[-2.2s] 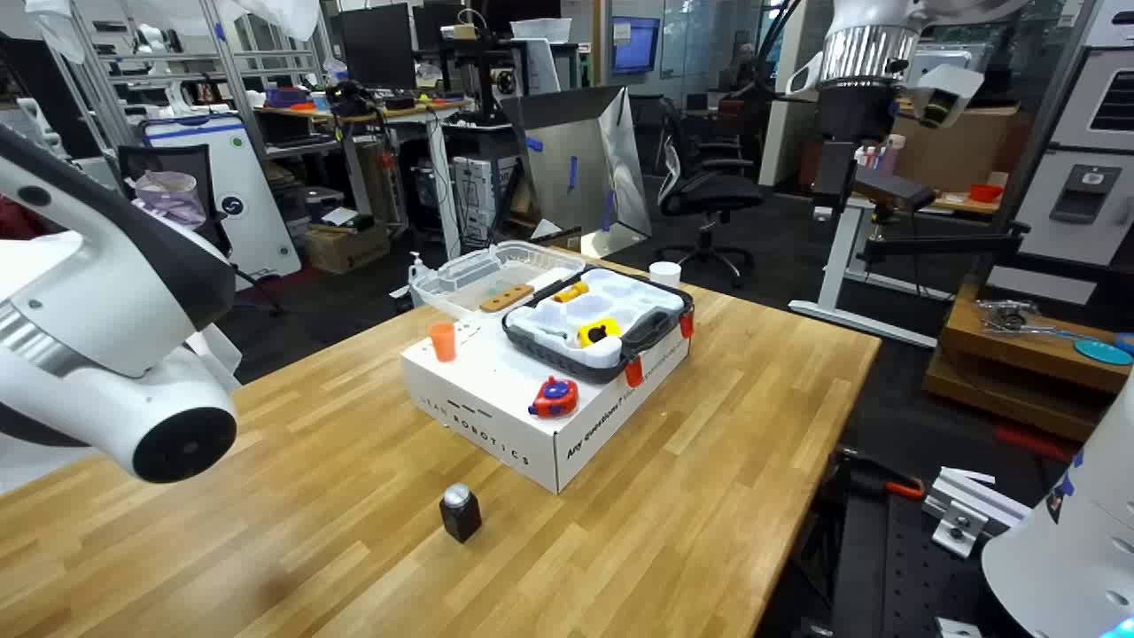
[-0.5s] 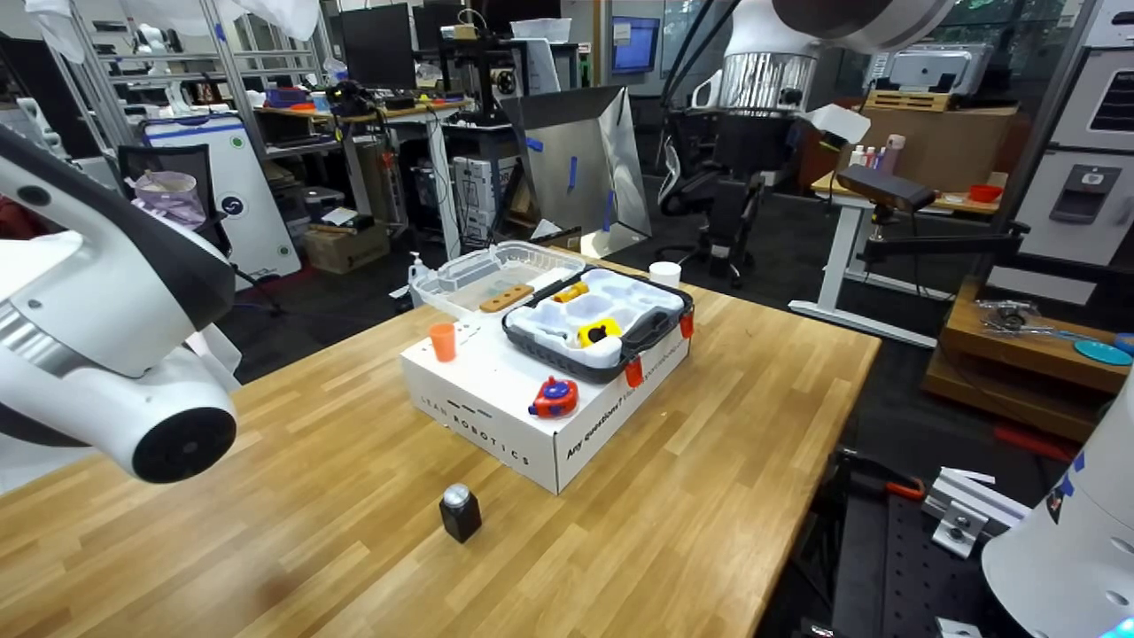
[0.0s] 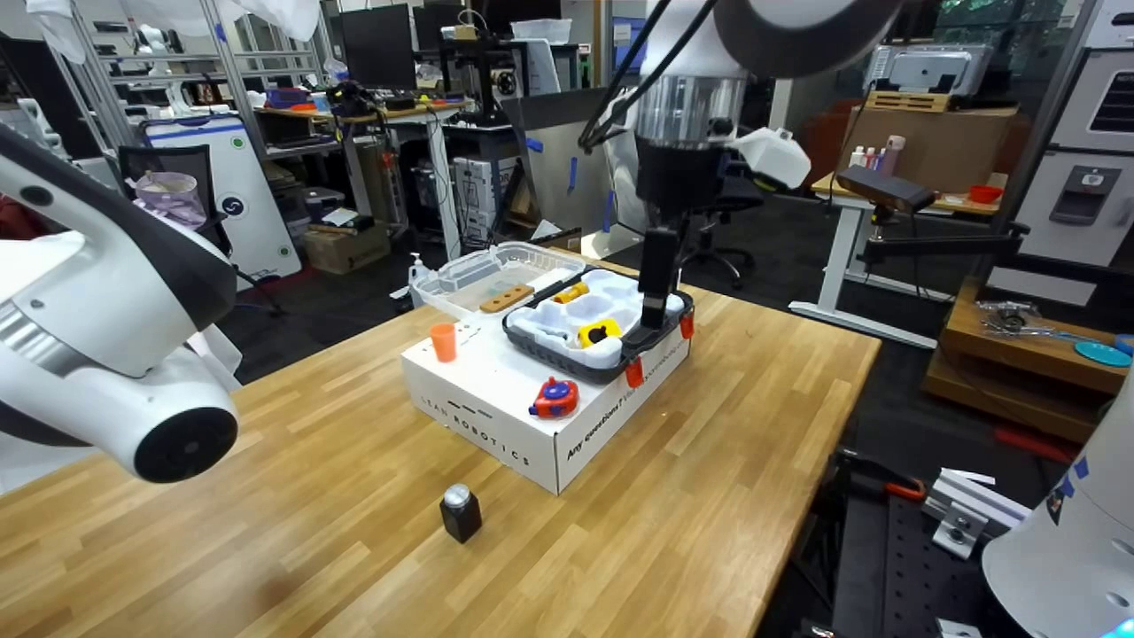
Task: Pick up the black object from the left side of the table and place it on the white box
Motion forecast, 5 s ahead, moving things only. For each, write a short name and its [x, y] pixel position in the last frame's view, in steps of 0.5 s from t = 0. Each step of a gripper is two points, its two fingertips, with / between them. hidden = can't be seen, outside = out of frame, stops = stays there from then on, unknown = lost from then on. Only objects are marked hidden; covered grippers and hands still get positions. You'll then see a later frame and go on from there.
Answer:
gripper: [664, 287]/[653, 321] [661, 289]/[649, 323] [657, 288]/[644, 323] [589, 285]/[571, 332] [538, 319]/[514, 372] [536, 319]/[512, 371] [507, 335]/[472, 390] [464, 392]/[418, 451] [459, 398]/[412, 458] [465, 395]/[417, 451] [469, 433]/[423, 488]

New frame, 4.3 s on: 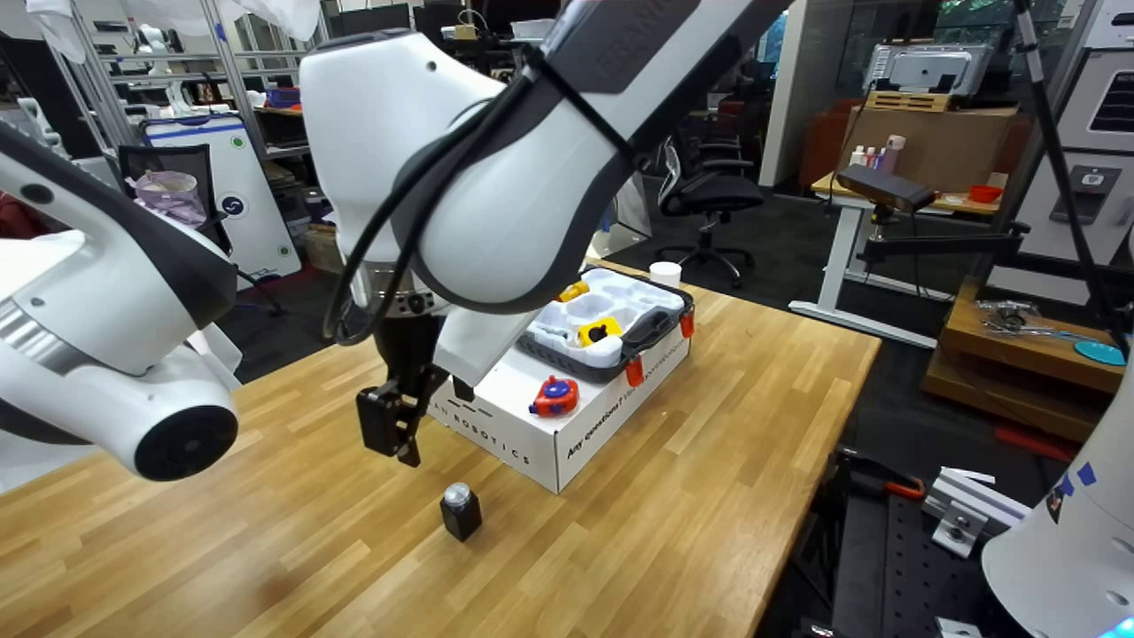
gripper: [460, 398]/[411, 457] [472, 410]/[425, 465] [464, 443]/[419, 498] [466, 454]/[424, 510] [475, 462]/[435, 519] [474, 476]/[433, 533] [475, 482]/[433, 537] [482, 475]/[437, 526] [481, 482]/[439, 529] [473, 499]/[453, 521] [467, 493]/[449, 515]

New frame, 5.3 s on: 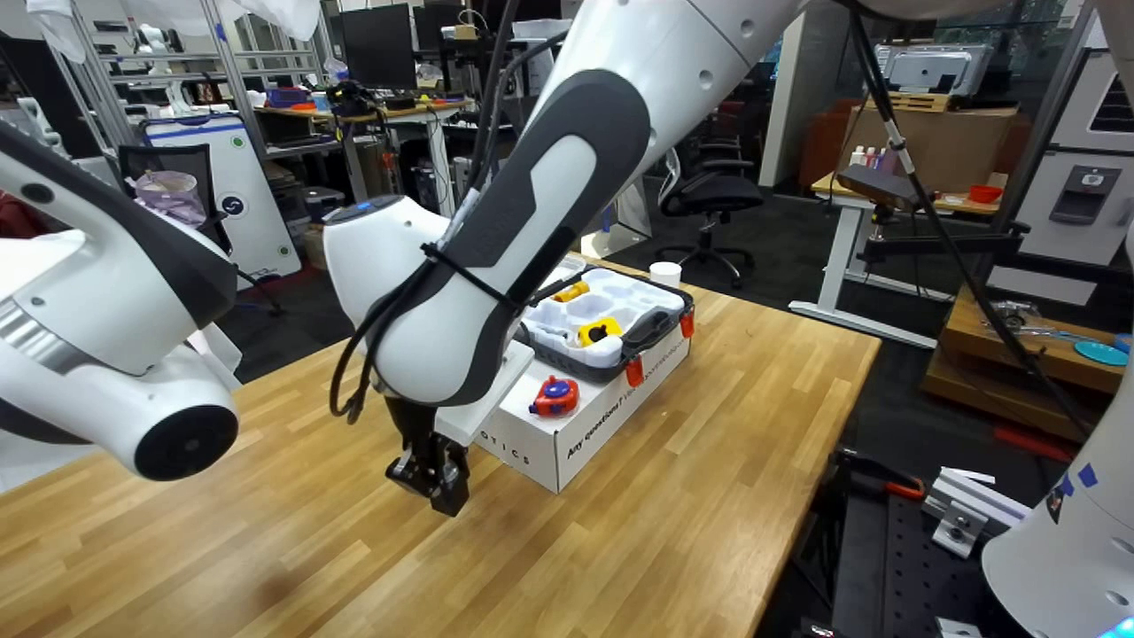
black bottle with silver cap: [448, 489] [447, 477] [445, 464] [453, 463] [464, 466] [466, 461] [447, 439] [448, 435] [448, 434] [454, 409] [463, 373]
gripper: [459, 475]/[443, 498] [451, 448]/[445, 471] [454, 440]/[451, 462] [452, 453]/[453, 475] [465, 444]/[476, 459] [465, 445]/[477, 460] [442, 419]/[453, 434] [444, 420]/[460, 431] [444, 420]/[459, 431] [449, 400]/[464, 410] [456, 359]/[471, 368]

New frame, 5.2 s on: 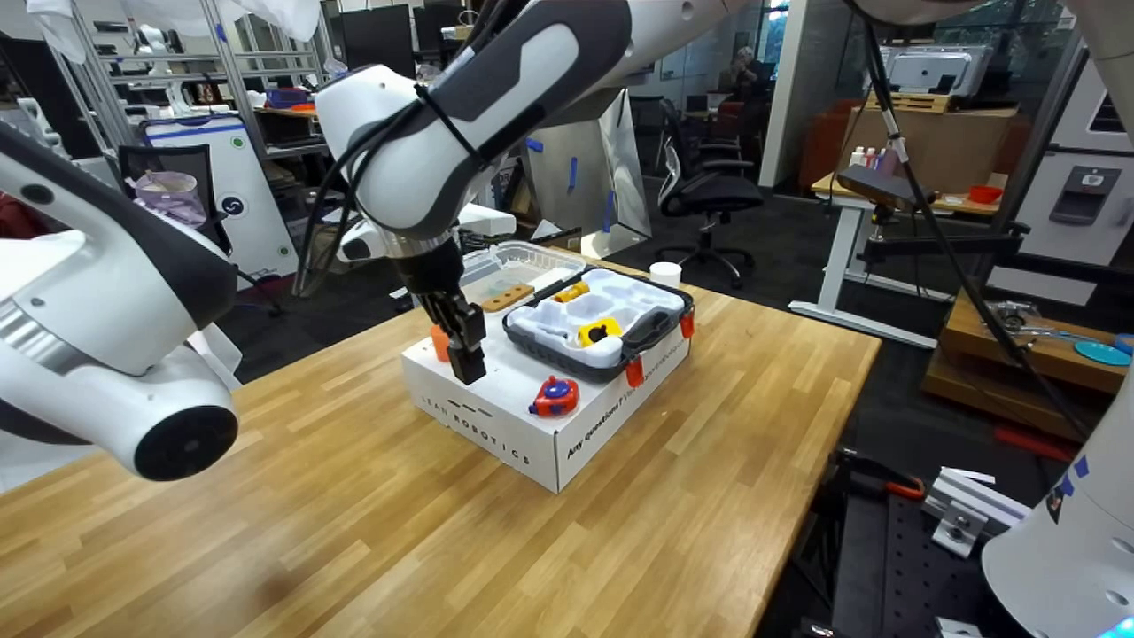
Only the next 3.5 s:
gripper: [462, 348]/[476, 357] [482, 346]/[494, 355] [483, 345]/[494, 353] [477, 350]/[500, 366] [471, 345]/[498, 364] [466, 344]/[494, 363] stops

